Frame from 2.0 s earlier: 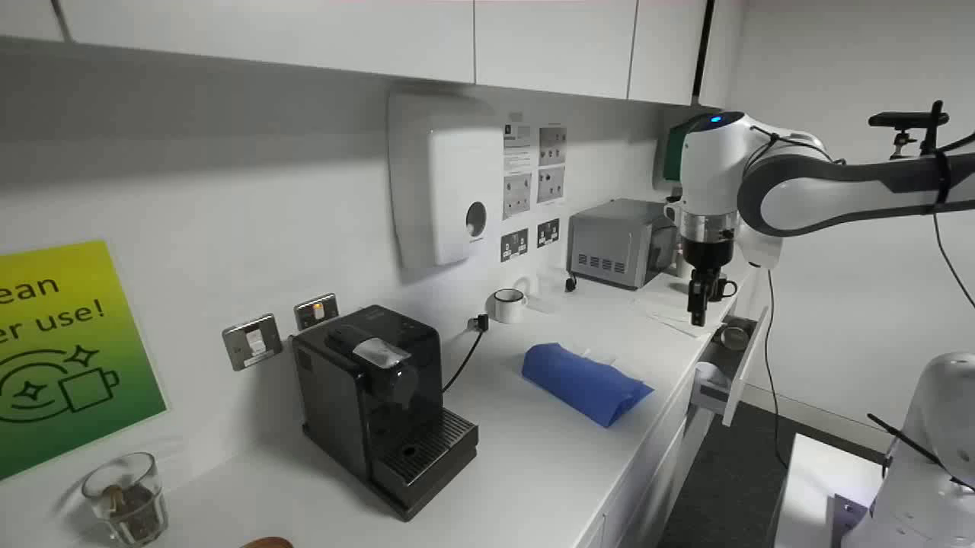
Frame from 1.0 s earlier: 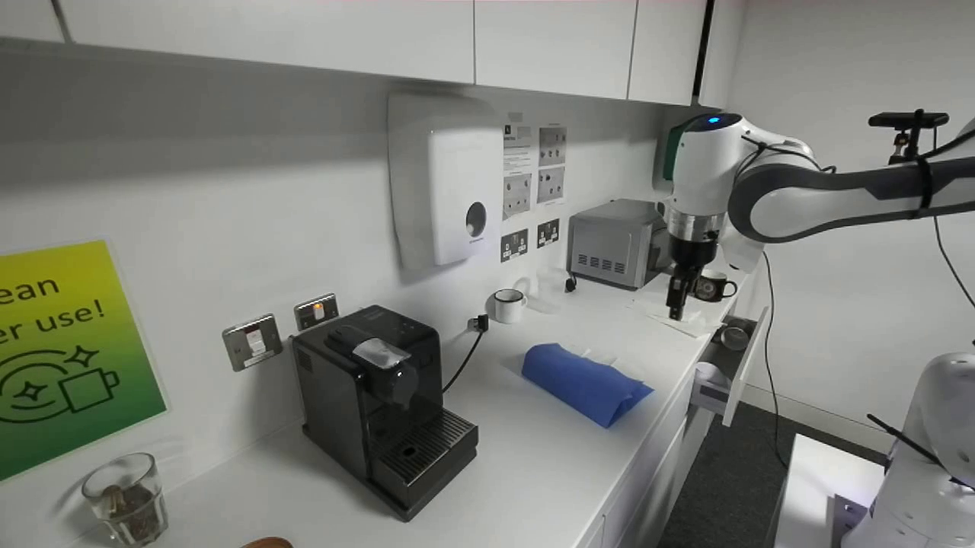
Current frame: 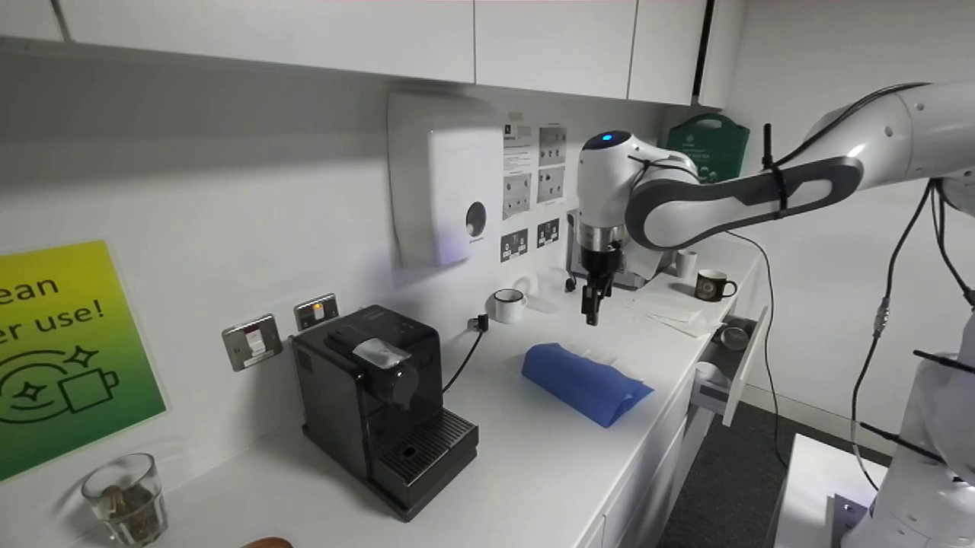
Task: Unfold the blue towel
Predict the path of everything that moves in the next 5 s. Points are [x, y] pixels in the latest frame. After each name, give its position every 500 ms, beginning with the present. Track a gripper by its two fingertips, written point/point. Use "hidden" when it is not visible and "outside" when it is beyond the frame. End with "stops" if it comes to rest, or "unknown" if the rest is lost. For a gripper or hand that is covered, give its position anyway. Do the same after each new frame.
gripper: [605, 296]/[592, 322] [597, 312]/[582, 338] [625, 326]/[605, 343] [654, 339]/[628, 347] [654, 344]/[626, 349] [652, 344]/[625, 350] [648, 352]/[622, 360] [652, 362]/[624, 368] [651, 373]/[622, 374] [652, 381]/[622, 379] [658, 394]/[626, 391]

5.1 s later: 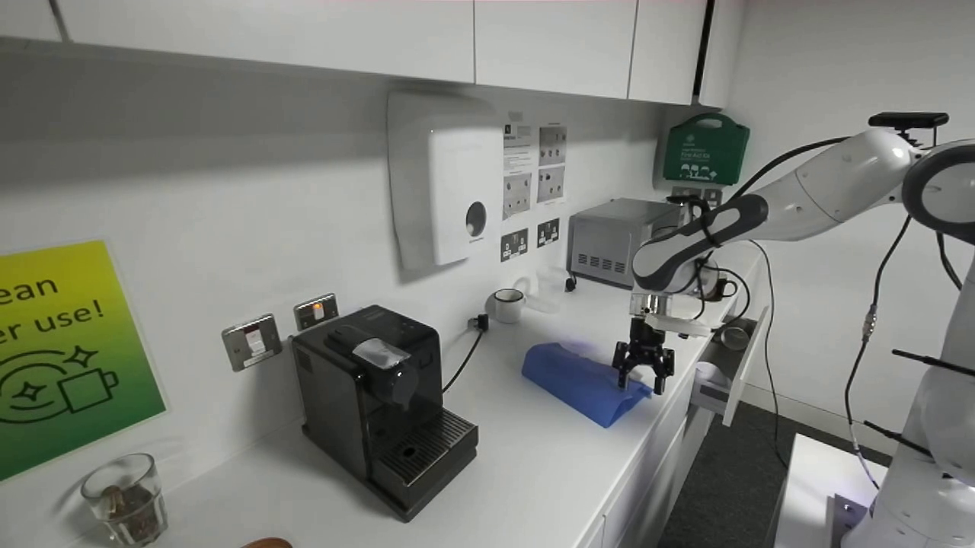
gripper: [658, 394]/[625, 391] [651, 391]/[619, 389] [647, 388]/[616, 386] [645, 388]/[620, 388] [637, 391]/[629, 391] [634, 391]/[633, 391] [635, 385]/[635, 385] [635, 356]/[635, 356] [635, 341]/[635, 342] [639, 343]/[638, 344] [628, 346]/[628, 346]

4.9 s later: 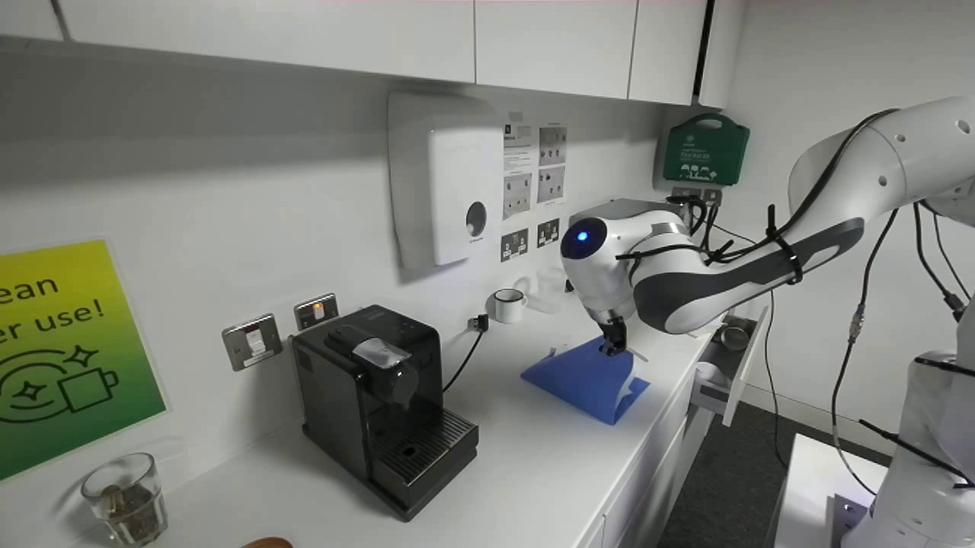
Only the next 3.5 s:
blue towel: [588, 379] [586, 378] [583, 381] [582, 381] [579, 385] [572, 395] [567, 409] [563, 423]
gripper: [630, 346]/[630, 346] [617, 349]/[617, 349] [606, 363]/[606, 364] [595, 372]/[595, 372] [593, 384]/[593, 385] [592, 385]/[592, 386] [586, 391]/[586, 392] [574, 409]/[575, 421]

